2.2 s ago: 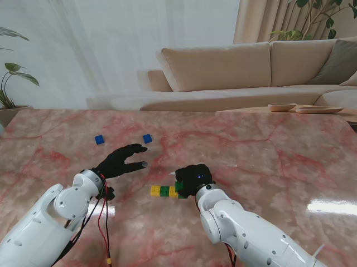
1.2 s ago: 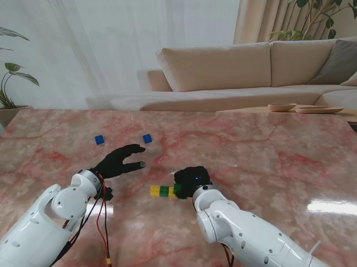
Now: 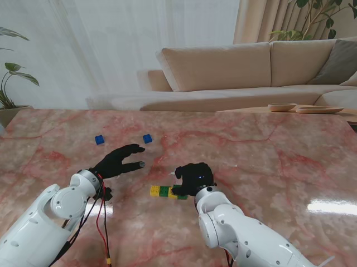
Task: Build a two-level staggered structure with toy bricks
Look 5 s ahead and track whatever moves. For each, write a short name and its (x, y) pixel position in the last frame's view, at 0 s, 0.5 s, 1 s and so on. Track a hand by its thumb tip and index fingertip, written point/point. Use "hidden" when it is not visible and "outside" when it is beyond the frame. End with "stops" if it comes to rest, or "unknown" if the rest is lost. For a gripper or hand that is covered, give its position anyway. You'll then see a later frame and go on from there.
right hand: (173, 191)/(178, 176) (175, 192)/(177, 180) (177, 193)/(175, 183) (177, 193)/(175, 185) (177, 194)/(175, 187) (176, 195)/(174, 188) (176, 194)/(174, 187) (178, 191)/(175, 184) (173, 186)/(175, 181) (174, 195)/(179, 169) (178, 196)/(182, 177)

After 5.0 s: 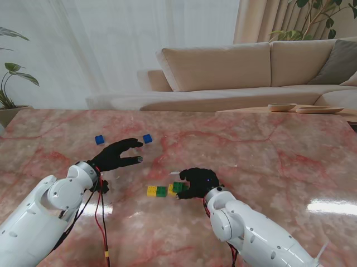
blue brick: (147, 139) (147, 139) (147, 139) (147, 139) (147, 139) (147, 139) (147, 140) (147, 143) (147, 146) (144, 146) (143, 147)
left hand: (141, 159)/(142, 144) (142, 153)/(142, 141) (144, 145)/(144, 136) (147, 143)/(147, 134) (148, 144)/(147, 128) (152, 144)/(151, 126) (155, 146)/(154, 132) (155, 149)/(155, 139) (155, 153)/(156, 145) (141, 153)/(150, 142) (134, 153)/(147, 142)
right hand: (178, 196)/(182, 177) (177, 196)/(178, 179) (178, 195)/(175, 180) (177, 196)/(174, 181) (177, 196)/(173, 181) stops

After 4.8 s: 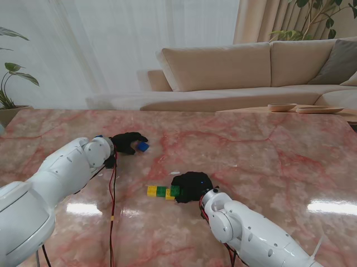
blue brick: (143, 146) (143, 147) (141, 149) (139, 150) (137, 152) (136, 153) (136, 153) (138, 155) (143, 160) (149, 166) (155, 172)
left hand: (133, 152)/(147, 141) (136, 154)/(147, 143) (134, 154)/(145, 145) (133, 155)/(143, 146) (132, 157)/(142, 147) (131, 158)/(140, 148) (132, 158)/(139, 148) (135, 160)/(140, 150) (140, 165)/(145, 155) (146, 171)/(151, 160) (152, 177)/(157, 166)

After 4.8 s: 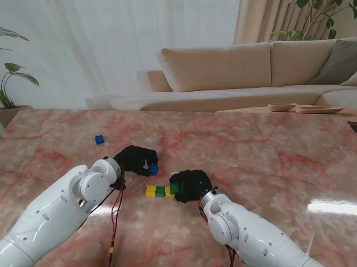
blue brick: (153, 170) (158, 174) (159, 178) (160, 182) (161, 186) stops
left hand: (150, 175)/(155, 164) (155, 180)/(160, 169) (156, 184)/(161, 172) (157, 188)/(162, 176) (159, 192)/(163, 180) stops

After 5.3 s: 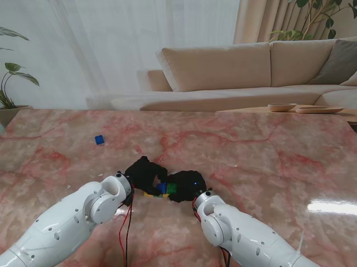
left hand: (160, 194)/(164, 181) (160, 190)/(165, 175) (160, 189)/(164, 179) (161, 187)/(163, 183) (161, 186)/(163, 183) (162, 186)/(164, 182) (161, 187)/(163, 182) (161, 179)/(165, 168) (134, 158)/(139, 145) (117, 152)/(120, 135) (115, 154)/(114, 136)

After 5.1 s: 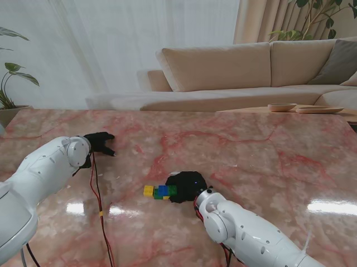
blue brick: hidden (106, 146) (107, 147) (107, 147) (107, 147) (107, 148) (106, 149) (105, 150) (108, 151) (117, 155) (132, 161)
left hand: (115, 155)/(114, 137) (118, 158)/(118, 142) (115, 160)/(118, 144) (104, 153)/(114, 137) (99, 153)/(111, 139) (102, 153)/(112, 142) (102, 154)/(110, 145) (102, 155)/(108, 145) (105, 156)/(110, 146) (114, 160)/(118, 149) (129, 167)/(133, 155)

